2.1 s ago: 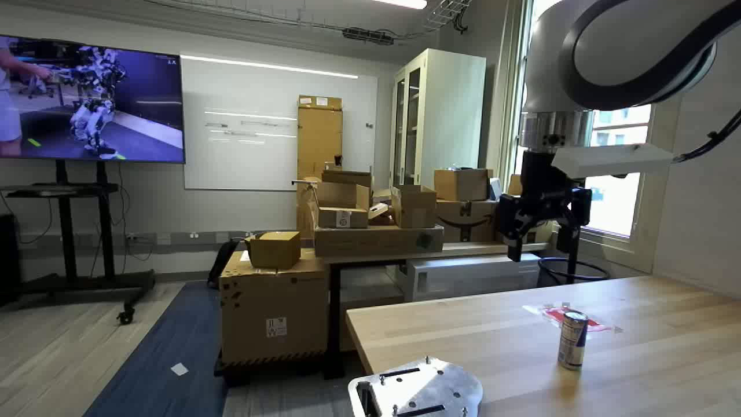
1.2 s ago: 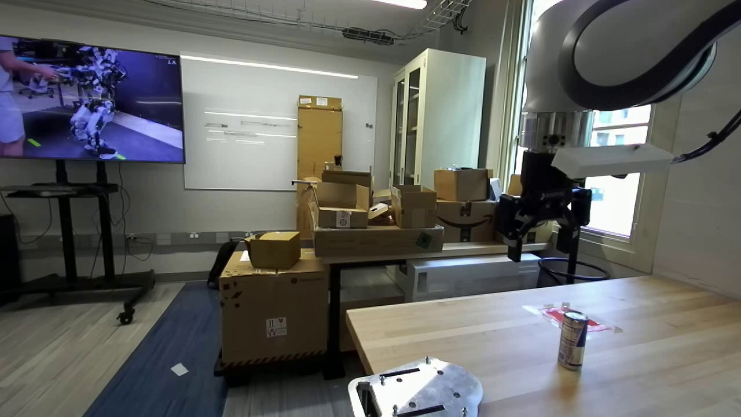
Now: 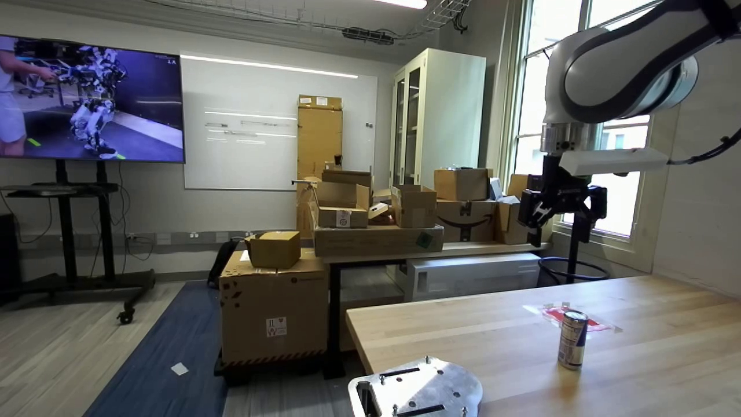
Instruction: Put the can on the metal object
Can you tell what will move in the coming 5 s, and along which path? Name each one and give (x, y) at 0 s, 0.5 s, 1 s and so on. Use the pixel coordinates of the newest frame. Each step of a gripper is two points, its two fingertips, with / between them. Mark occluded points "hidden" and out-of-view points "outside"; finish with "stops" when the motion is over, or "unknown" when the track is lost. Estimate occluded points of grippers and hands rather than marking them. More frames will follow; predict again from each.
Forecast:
gripper: (580, 241)/(538, 246) (585, 238)/(544, 240) (587, 251)/(548, 253) (588, 268)/(551, 269) (592, 285)/(555, 284) (592, 303)/(555, 301) (594, 314)/(557, 312) (592, 315)/(556, 313) (588, 321)/(553, 319) (585, 322)/(550, 321) (584, 329)/(556, 328)

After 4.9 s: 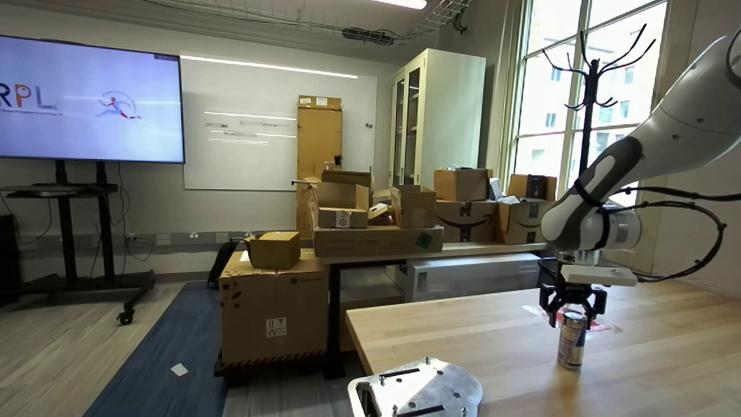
slim blue and silver can: (572, 339) (567, 335) (562, 330) (541, 297) (514, 280) (490, 271) (473, 300) (459, 313) (445, 323) (442, 334) (440, 345)
gripper: (585, 328)/(554, 326) (582, 331)/(561, 330) (574, 321)/(553, 320) (563, 278)/(544, 279) (534, 249)/(518, 253) (497, 255)/(483, 262) (481, 282)/(467, 291) (463, 294)/(450, 305) (451, 304)/(438, 315) (446, 312)/(433, 323) (446, 324)/(435, 335)

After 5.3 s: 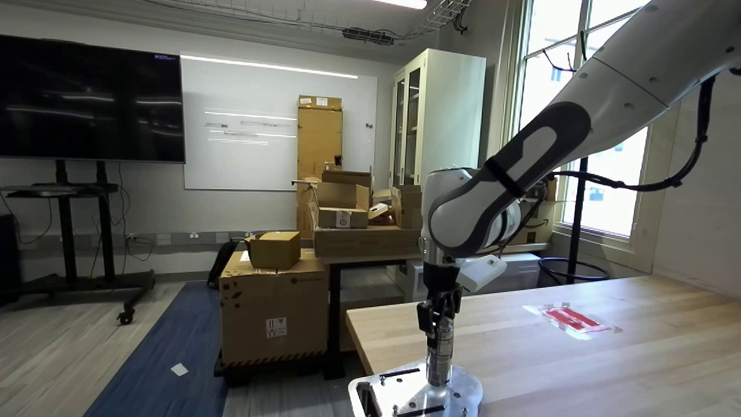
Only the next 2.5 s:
gripper: (445, 333)/(433, 345) (441, 340)/(430, 352) (443, 332)/(425, 350) (440, 305)/(422, 321) (454, 258)/(434, 271) (503, 236)/(480, 244)

